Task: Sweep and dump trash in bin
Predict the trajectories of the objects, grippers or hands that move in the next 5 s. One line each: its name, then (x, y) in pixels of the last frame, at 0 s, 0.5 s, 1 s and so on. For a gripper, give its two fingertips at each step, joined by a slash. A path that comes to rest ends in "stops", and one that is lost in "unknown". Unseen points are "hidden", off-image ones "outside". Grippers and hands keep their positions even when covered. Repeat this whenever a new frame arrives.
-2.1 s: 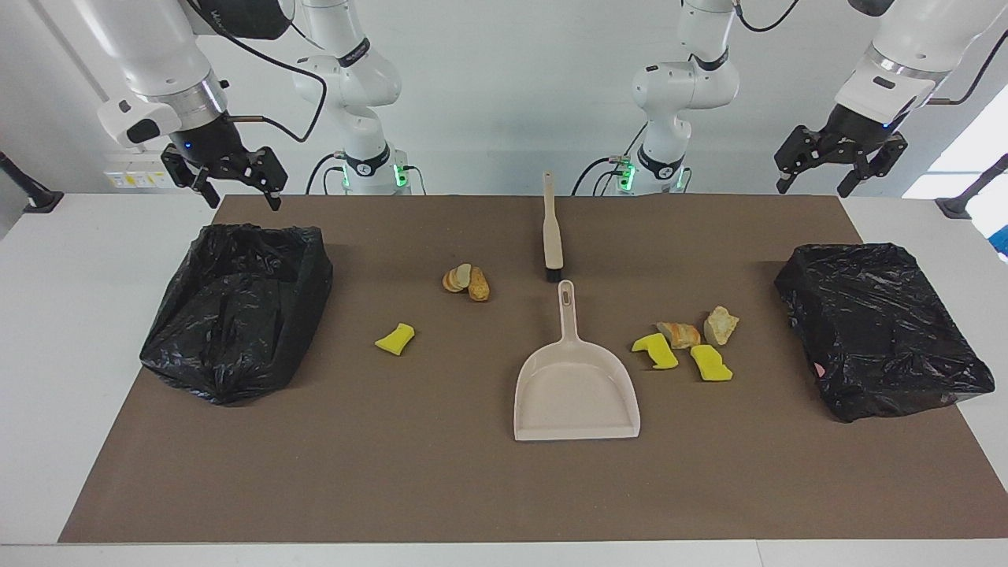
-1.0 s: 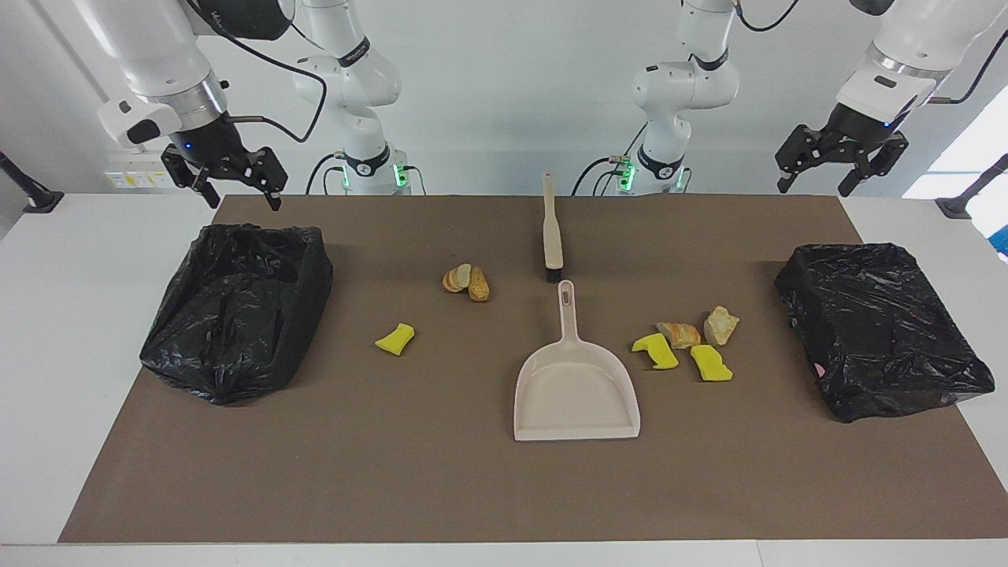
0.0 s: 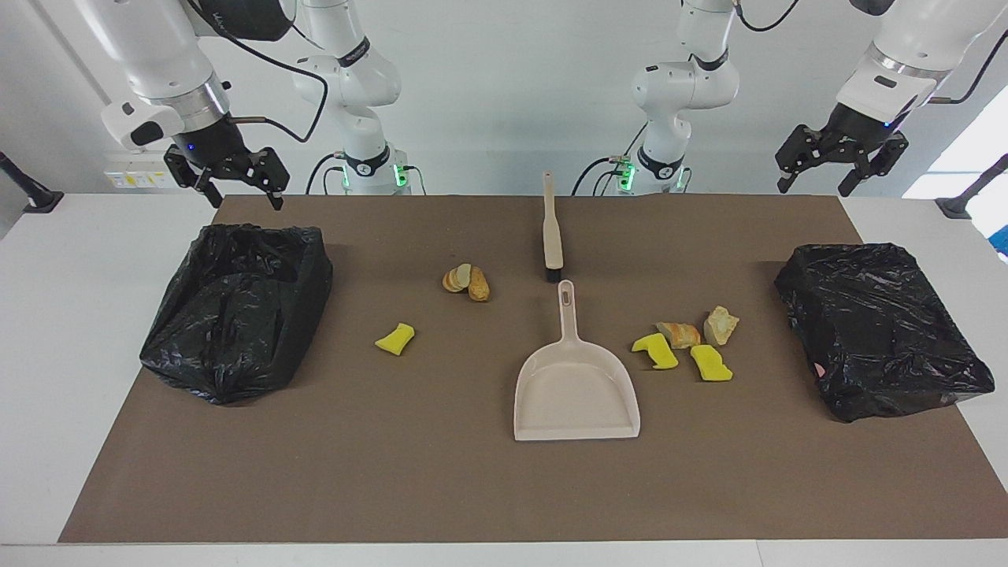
robot's left gripper: (782, 190)/(838, 193) (739, 182)/(793, 187) (653, 196)/(700, 201) (572, 194)/(614, 198) (534, 194)/(572, 197) (525, 199)/(560, 201) (534, 202)/(558, 202) (551, 198)/(555, 198) (554, 199)/(558, 199) (555, 204)/(559, 204) (549, 206)/(568, 206)
robot's right gripper: (221, 203)/(277, 206) (223, 201)/(279, 204) (226, 202)/(282, 204) (246, 222)/(300, 223) (281, 254)/(335, 252) (330, 283)/(382, 282) (336, 285)/(387, 283) (341, 284)/(392, 282) stops

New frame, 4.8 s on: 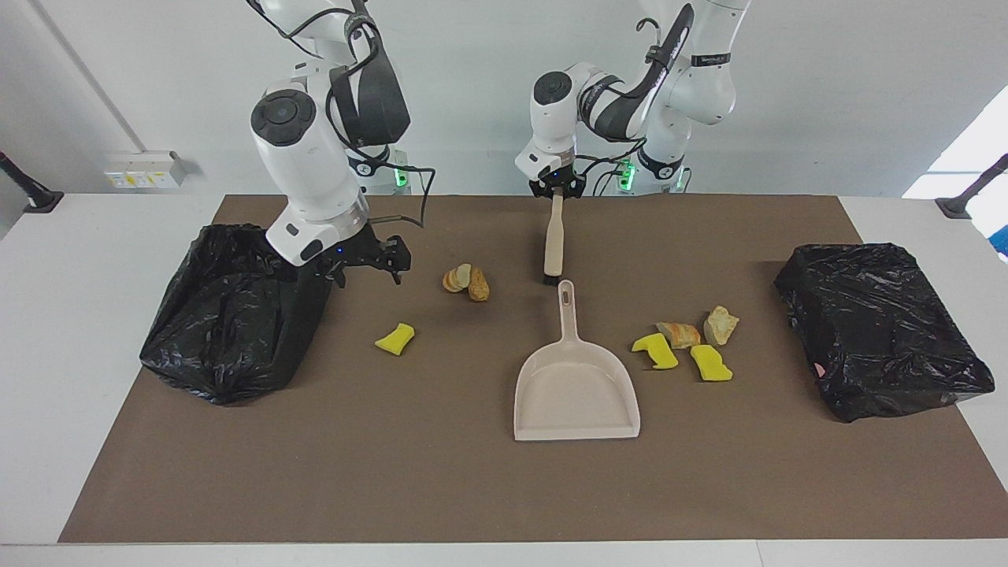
beige hand brush: (554, 238) (556, 241) (552, 241) (557, 240) (565, 237) (616, 210) (736, 249) (785, 278) (795, 285) stops
robot's left gripper: (554, 204)/(561, 205) (549, 206)/(569, 207) (550, 207)/(565, 207) (553, 207)/(563, 207) (575, 191)/(587, 191) (640, 161)/(652, 161) (719, 202)/(732, 201) (760, 240)/(772, 239) (766, 246)/(778, 246) stops
robot's right gripper: (345, 284)/(396, 281) (349, 283)/(400, 280) (349, 283)/(400, 280) (349, 283)/(400, 280) (362, 284)/(413, 280) (404, 291)/(455, 288) (481, 305)/(529, 303) (535, 315)/(581, 317) (542, 315)/(586, 316) (544, 321)/(580, 321) (553, 323)/(568, 322)

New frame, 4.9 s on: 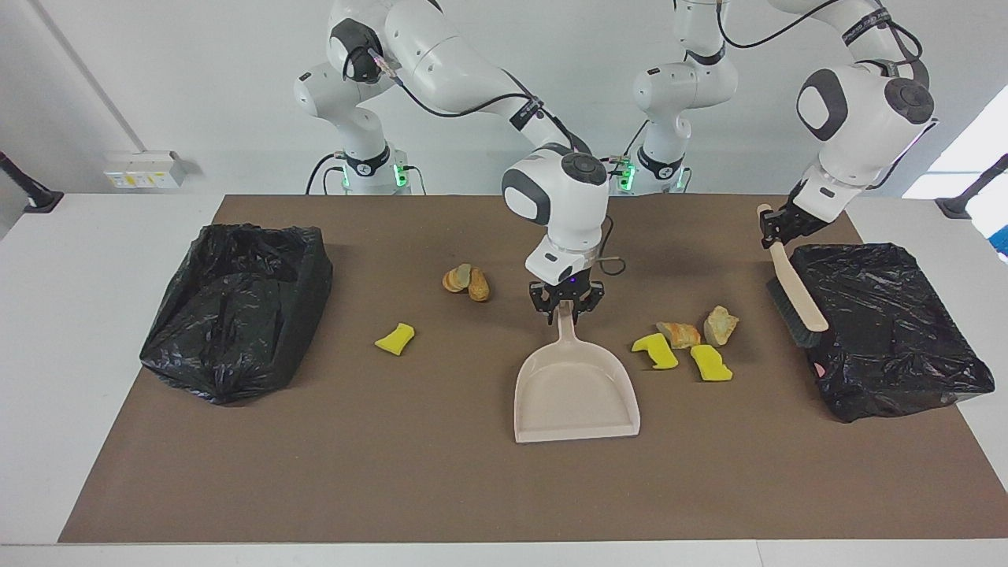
beige hand brush: (795, 285) (794, 285) (792, 285) (782, 296) (759, 310) (730, 321) (670, 317) (619, 312) (590, 305) (576, 300) (591, 293)
beige dustpan: (575, 381) (557, 380) (523, 368) (508, 340) (508, 329) (507, 331) (510, 329) (512, 329) (518, 329) stops
yellow sponge piece: (655, 350) (655, 350) (655, 350) (655, 350) (655, 350) (655, 350) (613, 355) (574, 359) (553, 358) (541, 361) (540, 362)
yellow sponge piece: (710, 364) (710, 364) (710, 364) (710, 364) (710, 364) (710, 364) (657, 356) (607, 350) (573, 344) (548, 345) (543, 346)
golden croissant piece: (679, 334) (679, 334) (679, 334) (679, 334) (675, 333) (668, 332) (612, 321) (570, 310) (552, 302) stops
pale bread chunk: (720, 326) (720, 326) (720, 326) (720, 326) (714, 325) (704, 323) (641, 323) (588, 323) (568, 318) (561, 320) (569, 325)
robot's left gripper: (766, 246)/(777, 246) (764, 246)/(776, 246) (763, 245)/(775, 244) (755, 257)/(766, 255) (736, 272)/(747, 270) (692, 286)/(703, 285) (635, 281)/(645, 280) (587, 272)/(598, 272) (562, 264)/(573, 264) (558, 257)/(568, 257) (593, 247)/(603, 245)
robot's right gripper: (553, 324)/(568, 324) (524, 314)/(540, 312) (456, 307)/(470, 300) (447, 307)/(456, 296) (447, 307)/(451, 294) (451, 320)/(454, 307) (451, 323)/(452, 310) (456, 330)/(456, 318) (462, 332)/(462, 320) stops

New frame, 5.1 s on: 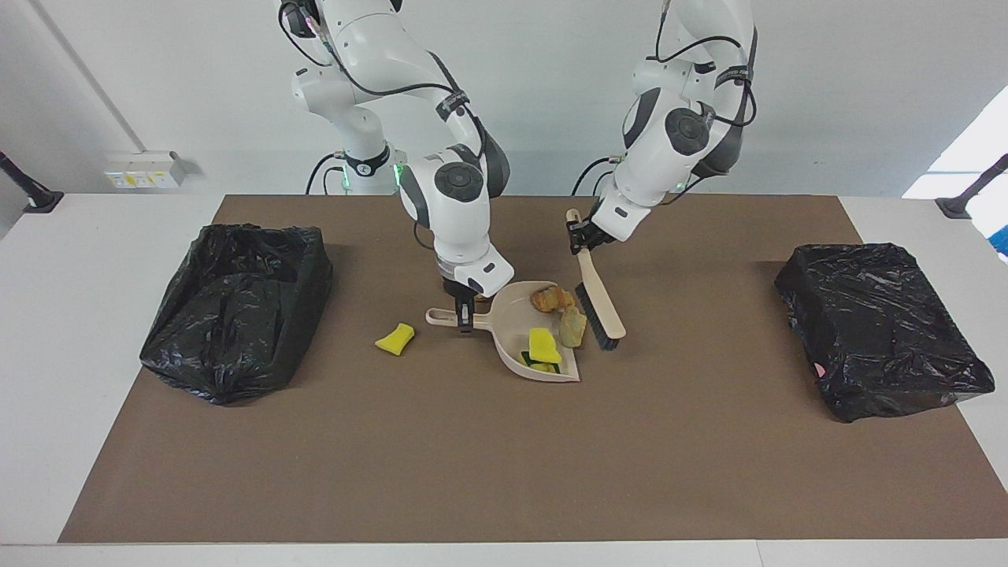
beige hand brush: (595, 291) (620, 293) (573, 283) (565, 279) (591, 270) (606, 250) (572, 245) (553, 249) stops
beige dustpan: (521, 329) (521, 329) (522, 330) (523, 334) (513, 340) (498, 330) (428, 310) (329, 288) (241, 282) (198, 275) (194, 268)
yellow sponge piece: (540, 362) (540, 362) (542, 363) (541, 367) (529, 373) (514, 366) (440, 347) (334, 326) (242, 319) (199, 312) (195, 305)
yellow sponge piece: (543, 346) (543, 346) (544, 347) (543, 352) (531, 357) (517, 347) (443, 329) (335, 309) (244, 302) (203, 295) (201, 292)
golden croissant piece: (551, 299) (551, 299) (542, 302) (528, 310) (522, 314) (508, 304) (444, 281) (355, 259) (271, 253) (230, 249) (231, 247)
pale bread chunk: (572, 326) (570, 324) (558, 327) (548, 331) (545, 335) (533, 326) (465, 306) (367, 285) (279, 282) (239, 278) (238, 277)
robot's left gripper: (598, 247)/(608, 245) (584, 255)/(594, 254) (547, 244)/(557, 244) (545, 242)/(555, 242) (585, 225)/(596, 224) (569, 207)/(580, 206) (539, 212)/(549, 211) (535, 219)/(545, 218) (535, 219)/(545, 218) (530, 221)/(553, 219) (549, 241)/(587, 237)
robot's right gripper: (465, 332)/(465, 319) (465, 332)/(465, 319) (467, 331)/(467, 319) (468, 333)/(468, 321) (455, 336)/(456, 324) (412, 320)/(414, 307) (336, 298)/(341, 283) (241, 274)/(249, 259) (144, 258)/(153, 244) (111, 244)/(121, 230) (116, 232)/(127, 219)

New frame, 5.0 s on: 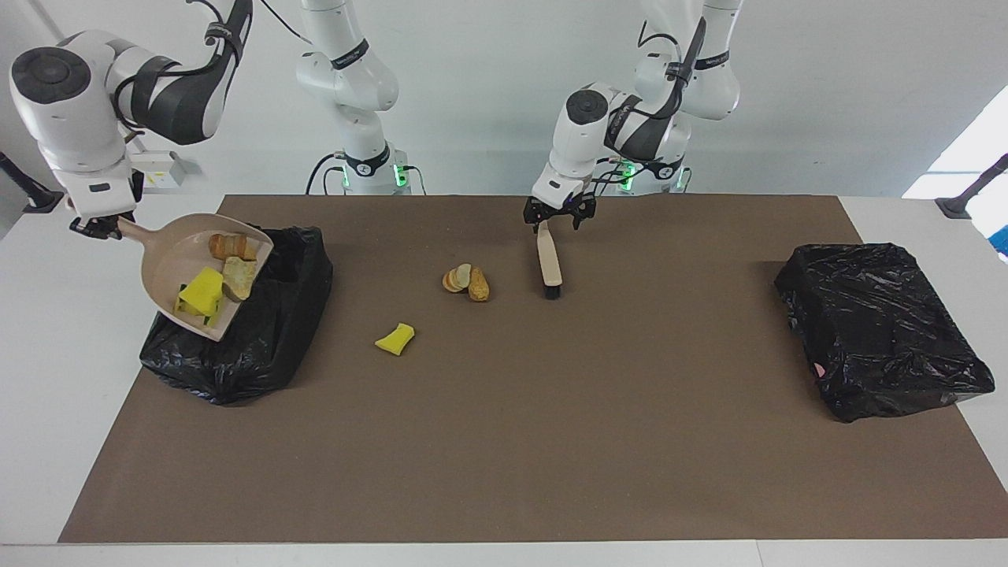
beige dustpan: (194, 268) (189, 262) (188, 265) (187, 259) (185, 247) (189, 237) (213, 233) (269, 257) (308, 277) (360, 301) (462, 341)
yellow sponge piece: (195, 304) (196, 298) (193, 300) (192, 292) (208, 292) (220, 315) stops
yellow sponge piece: (202, 291) (208, 287) (208, 291) (213, 283) (234, 283) (238, 300) stops
golden croissant piece: (232, 247) (250, 257) (249, 262) (253, 259) (260, 265) (250, 283) (249, 283) hidden hidden (249, 283) (249, 283)
pale bread chunk: (238, 277) (280, 287) (280, 287) (280, 287) (280, 287) (280, 287) (280, 287) hidden hidden (280, 287) (280, 287)
robot's left gripper: (554, 243)/(591, 239) (623, 258)/(662, 253) (681, 265)/(719, 262) (715, 249)/(757, 247) (736, 217)/(784, 215) (752, 190)/(804, 189) (750, 197)/(803, 199) (742, 208)/(793, 208) (755, 214)/(806, 212) (763, 197)/(816, 195) (762, 195)/(815, 193)
robot's right gripper: (116, 231)/(126, 218) (113, 231)/(122, 217) (113, 226)/(124, 213) (123, 214)/(133, 201) (122, 193)/(131, 180) (125, 190)/(133, 177) (150, 189)/(159, 177) (200, 201)/(214, 192) (272, 212)/(289, 207) (353, 239)/(370, 236) (450, 279)/(466, 277)

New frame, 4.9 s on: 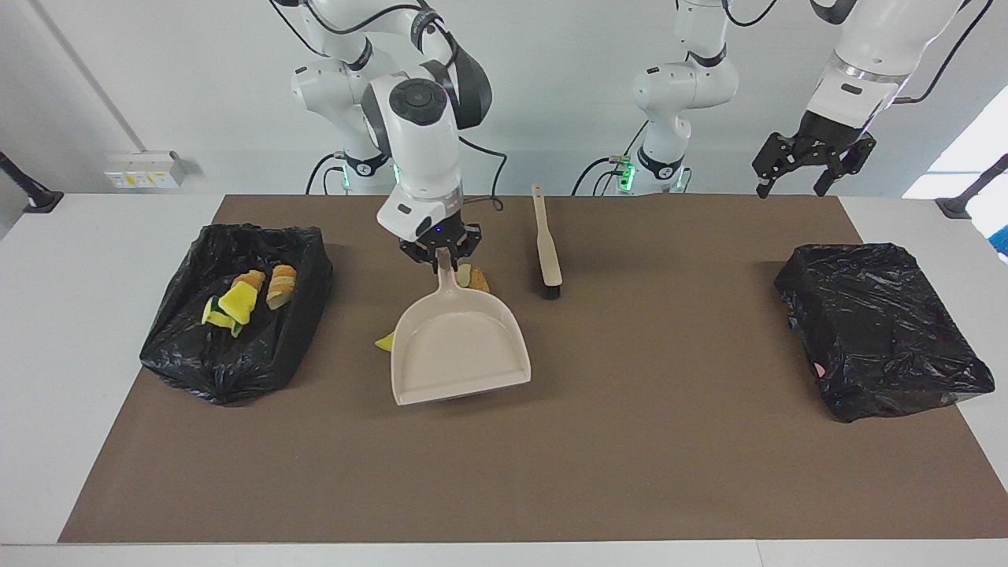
beige hand brush: (547, 249) (547, 249) hidden hidden (547, 249) (547, 249) (547, 249) (547, 249) (546, 249) (530, 249) (515, 249)
beige dustpan: (457, 337) (488, 357) (544, 392) stops
robot's left gripper: (762, 195)/(816, 193) (762, 194)/(815, 192) (761, 194)/(814, 192) (762, 194)/(814, 191) (768, 194)/(820, 191) (768, 192)/(820, 189) (766, 192)/(818, 189) (765, 197)/(817, 194) (713, 241)/(766, 242) (664, 259)/(717, 262) (591, 287)/(639, 290)
robot's right gripper: (435, 270)/(451, 268) (512, 312)/(527, 312) (536, 335)/(551, 335) (526, 323)/(572, 323) (516, 274)/(562, 274) (517, 229)/(558, 230) (524, 201)/(561, 198) (523, 205)/(554, 202) (528, 211)/(544, 210) (531, 214)/(542, 213) (487, 196)/(499, 197)

